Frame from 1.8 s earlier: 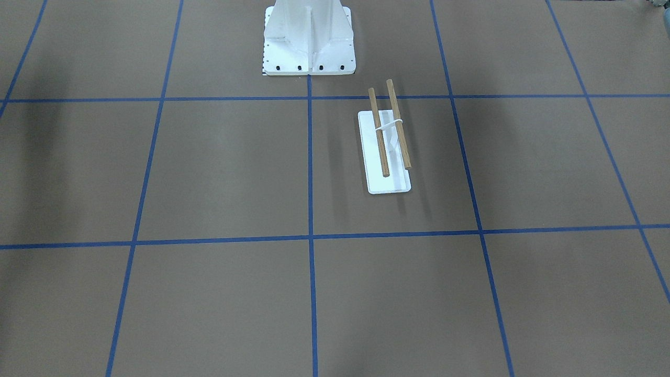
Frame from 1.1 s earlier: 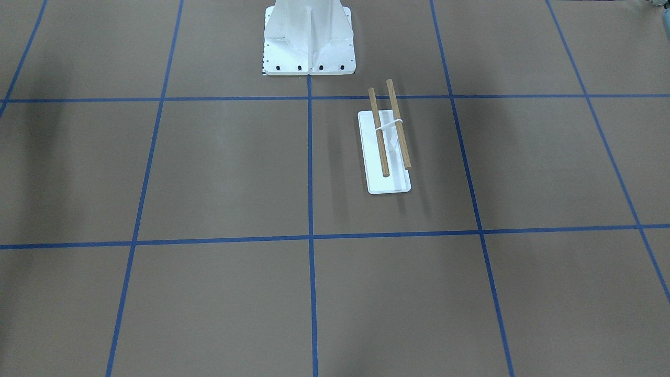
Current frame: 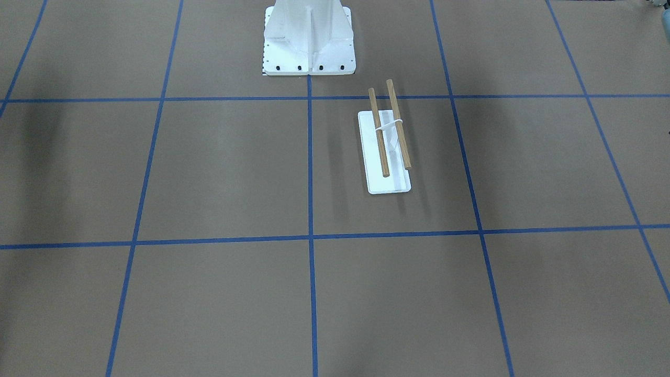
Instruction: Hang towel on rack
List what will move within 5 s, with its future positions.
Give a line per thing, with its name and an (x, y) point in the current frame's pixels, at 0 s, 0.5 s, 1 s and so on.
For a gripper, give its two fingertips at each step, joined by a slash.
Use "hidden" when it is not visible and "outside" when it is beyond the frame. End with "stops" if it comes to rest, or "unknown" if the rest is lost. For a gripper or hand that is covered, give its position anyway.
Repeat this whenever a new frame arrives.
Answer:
blue towel: hidden hidden hidden hidden hidden hidden (5, 243) (72, 230) (166, 212) (245, 195) (280, 181)
robot's left gripper: outside outside/(669, 138) outside/(669, 139) outside/(669, 140) outside/(669, 140) outside/(668, 141) (661, 163)/(627, 161) (555, 171)/(528, 179) (439, 143)/(417, 159) (384, 124)/(362, 143) (357, 117)/(334, 136)
robot's right gripper: outside outside outside outside outside outside outside outside (135, 194)/(135, 194) (227, 165)/(227, 165) (279, 144)/(278, 144)

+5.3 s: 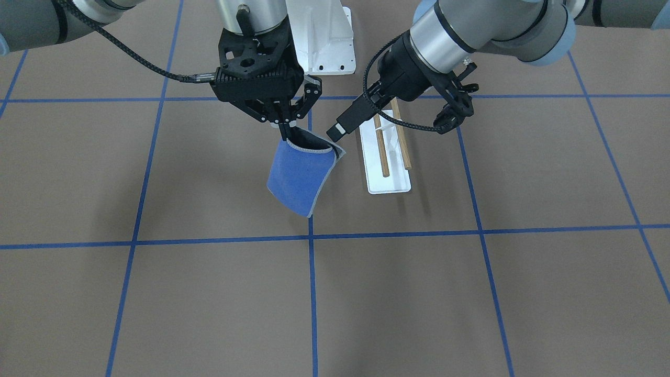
blue towel: (304, 171) (303, 162) (303, 157) (304, 155) (308, 153) (312, 151) (324, 147) (349, 137) (378, 125) (389, 128) (400, 131)
robot's left gripper: (354, 119)/(330, 138) (350, 128)/(329, 149) (345, 131)/(326, 155) (333, 128)/(316, 149) (321, 139)/(319, 141) (318, 135)/(317, 135) (332, 132)/(332, 132) (367, 114)/(366, 114) (395, 108)/(395, 108) (423, 118)/(422, 119) (430, 123)/(430, 124)
robot's right gripper: (289, 138)/(288, 138) (292, 128)/(291, 128) (295, 118)/(294, 118) (296, 117)/(296, 117) (296, 118)/(295, 118) (292, 108)/(280, 110) (251, 79)/(205, 88) (215, 85)/(164, 92) (177, 95)/(125, 100) (145, 108)/(92, 109) (119, 119)/(65, 118)

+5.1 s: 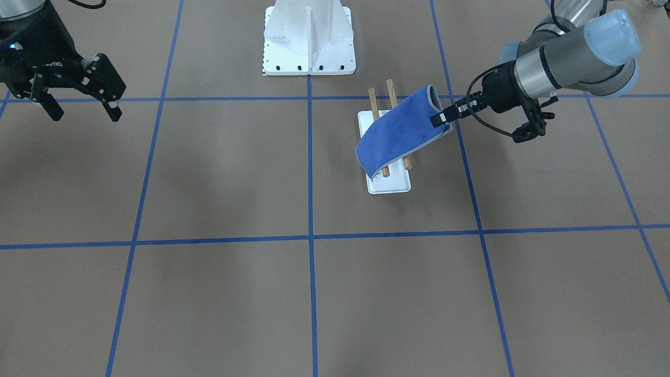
blue towel: (401, 131) (398, 135) (396, 139) stops
robot's left gripper: (431, 124)/(431, 124) (437, 128)/(436, 128) (454, 135)/(443, 142) (489, 145)/(476, 154) (575, 170)/(569, 172) (665, 201)/(642, 195) outside outside outside outside outside
robot's right gripper: (117, 119)/(63, 119) (105, 122)/(50, 122) (97, 122)/(41, 121) (76, 125)/(19, 124) (6, 147)/outside outside outside outside outside stops

